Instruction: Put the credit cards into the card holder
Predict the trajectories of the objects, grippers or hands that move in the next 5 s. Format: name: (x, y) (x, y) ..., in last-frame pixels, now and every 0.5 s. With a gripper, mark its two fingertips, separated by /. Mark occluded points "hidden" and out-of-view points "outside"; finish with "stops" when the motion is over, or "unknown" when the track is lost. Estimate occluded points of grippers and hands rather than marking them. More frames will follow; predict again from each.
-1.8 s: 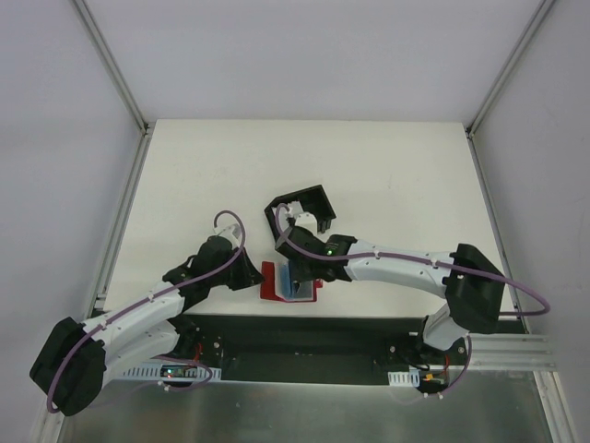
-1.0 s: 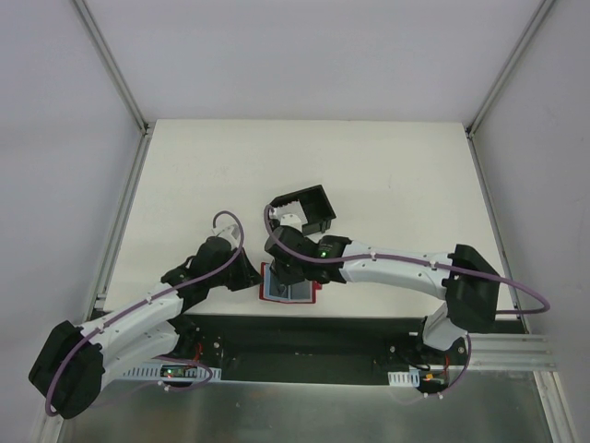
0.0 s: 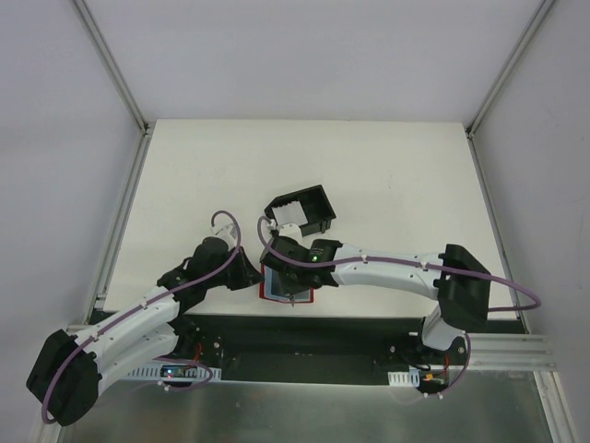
black credit card: (292, 292) (298, 288) (303, 286) (299, 288) (305, 286) (304, 284) (297, 281) (288, 279) (281, 282) (293, 279) (292, 279)
robot's left gripper: (263, 277)/(264, 277) (266, 274)/(267, 274) (269, 273)/(270, 273) (275, 273)/(275, 273) (273, 273)/(274, 273) (268, 276)/(269, 276) (254, 285)/(255, 285) (254, 287)/(254, 287) (257, 287)/(257, 287) (261, 286)/(261, 286) (261, 285)/(262, 285)
robot's right gripper: (290, 287)/(290, 287) (298, 281)/(298, 281) (302, 283)/(302, 283) (297, 284)/(297, 284) (308, 278)/(308, 278) (308, 279)/(308, 279) (301, 278)/(301, 278) (288, 278)/(288, 278) (286, 280)/(286, 280) (295, 279)/(295, 279) (296, 279)/(296, 279)

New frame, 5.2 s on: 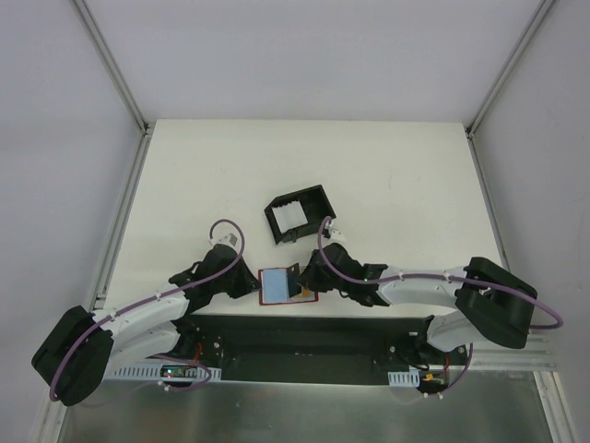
black credit card: (294, 280) (292, 280) (291, 280) (289, 282) (285, 284) (283, 285) (280, 285) (276, 285) (275, 285) (272, 281) (269, 276)
robot's right gripper: (297, 280)/(297, 280) (297, 278)/(297, 278) (292, 280)/(292, 280) (295, 283)/(295, 283) (290, 284)/(290, 284) (284, 285)/(288, 286) (283, 282)/(295, 283) (274, 286)/(283, 286) (278, 266)/(298, 263) (291, 207)/(317, 205) (287, 214)/(312, 211)

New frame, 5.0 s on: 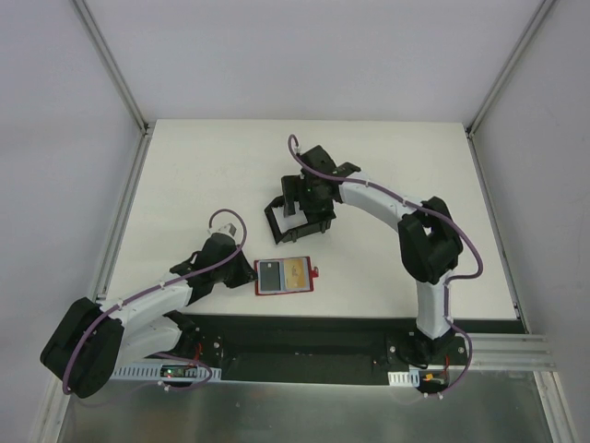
black credit card: hidden hidden hidden hidden hidden (306, 204) (321, 210) (315, 256) (315, 262) (312, 266) (309, 267)
robot's right gripper: (287, 214)/(312, 211) (285, 218)/(308, 216) (287, 218)/(301, 217) (290, 215)/(299, 214) (297, 213)/(299, 213) (306, 202)/(306, 202) (326, 215)/(326, 215) (316, 259)/(316, 259) (317, 266)/(317, 266) (315, 270)/(315, 270) (312, 268)/(312, 268)

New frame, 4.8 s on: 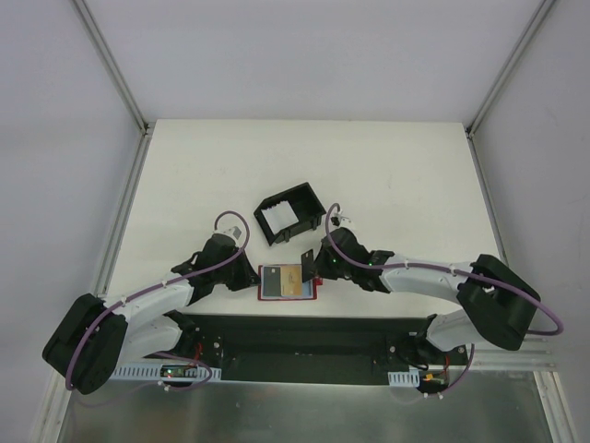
black credit card: (308, 266) (312, 269) (305, 267) (298, 267) (297, 272) (295, 274) (292, 274) (297, 278) (293, 277) (292, 280) (283, 281)
robot's right gripper: (310, 268)/(310, 268) (315, 271)/(315, 271) (308, 273)/(308, 273) (298, 270)/(298, 270) (289, 273)/(289, 273) (296, 276)/(296, 276) (293, 277)/(293, 277) (300, 281)/(300, 281) (294, 282)/(294, 282) (295, 286)/(295, 286) (286, 284)/(286, 284)

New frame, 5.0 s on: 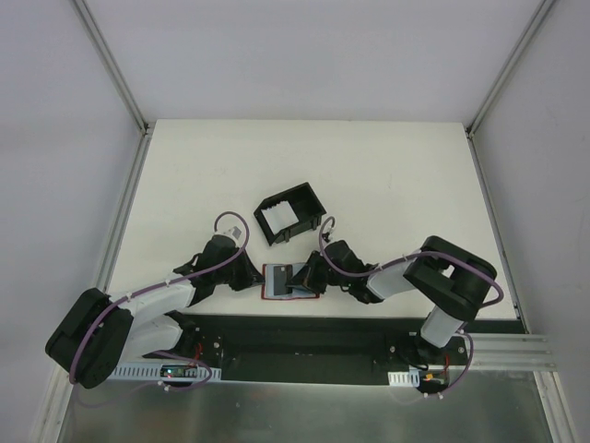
red card holder: (291, 281) (291, 281) (291, 281) (291, 281) (292, 281) (292, 279) (290, 277) (282, 272) stops
black credit card: (283, 281) (284, 281) (283, 280) (279, 280) (279, 279) (279, 278) (277, 276) (269, 271) stops
robot's left gripper: (264, 279)/(265, 279) (264, 279)/(265, 279) (265, 279)/(265, 279) (264, 279)/(265, 279) (264, 279)/(265, 279) (265, 277)/(266, 277) (263, 275)/(263, 275) (255, 272)/(256, 272) stops
robot's right gripper: (286, 284)/(286, 284) (290, 277)/(300, 279) (281, 280)/(291, 281) (278, 280)/(288, 280) (290, 259)/(309, 255) (301, 217)/(327, 213) (292, 203)/(317, 199) (281, 204)/(305, 199) (275, 210)/(299, 206) (273, 217)/(294, 215) (276, 214)/(293, 213)

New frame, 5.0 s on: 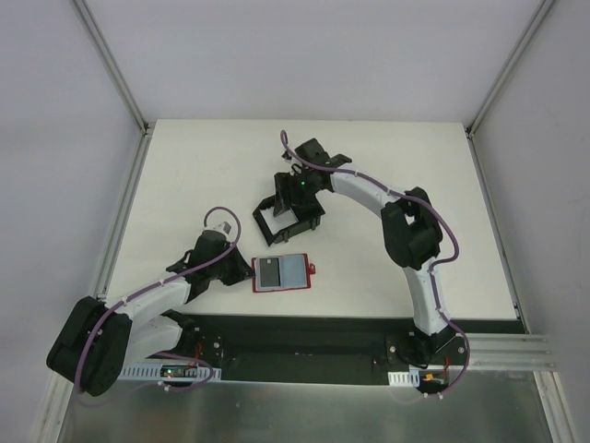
black credit card: hidden hidden (298, 211) (314, 213) (314, 250) (308, 265) (302, 268) (283, 267) (270, 268) (282, 271) (290, 268)
robot's right gripper: (276, 214)/(293, 213) (286, 213)/(290, 213) (295, 206)/(295, 206) (313, 198)/(313, 198) (309, 258)/(309, 258) (308, 262)/(308, 262) (303, 264)/(303, 264) (284, 266)/(284, 266) (266, 264)/(266, 264) (286, 269)/(286, 269) (290, 265)/(290, 265)

